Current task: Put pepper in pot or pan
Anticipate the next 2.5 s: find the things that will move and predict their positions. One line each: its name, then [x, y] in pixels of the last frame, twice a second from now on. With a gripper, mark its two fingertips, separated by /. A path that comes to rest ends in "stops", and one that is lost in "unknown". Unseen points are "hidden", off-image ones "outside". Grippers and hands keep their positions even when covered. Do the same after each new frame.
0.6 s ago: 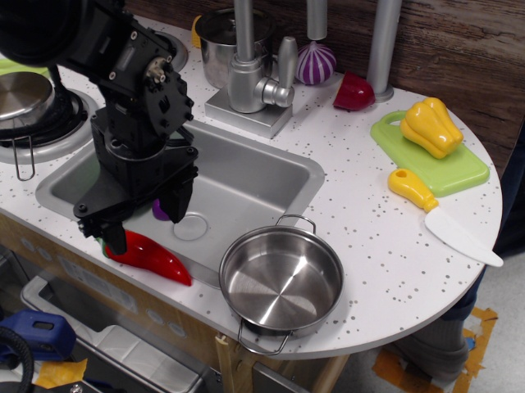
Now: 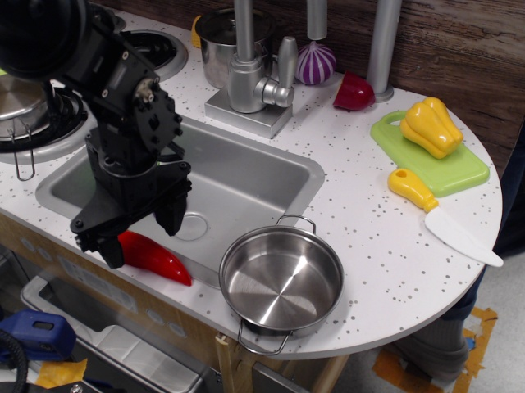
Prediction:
red chili pepper: [146, 256] [145, 257] [153, 240] [188, 217] [277, 249] [290, 268]
black robot gripper: [116, 265]/[172, 234] [116, 274]/[164, 245] [123, 252]/[166, 227] [155, 232]/[198, 204] [240, 265]/[278, 232] [253, 286]/[292, 250]

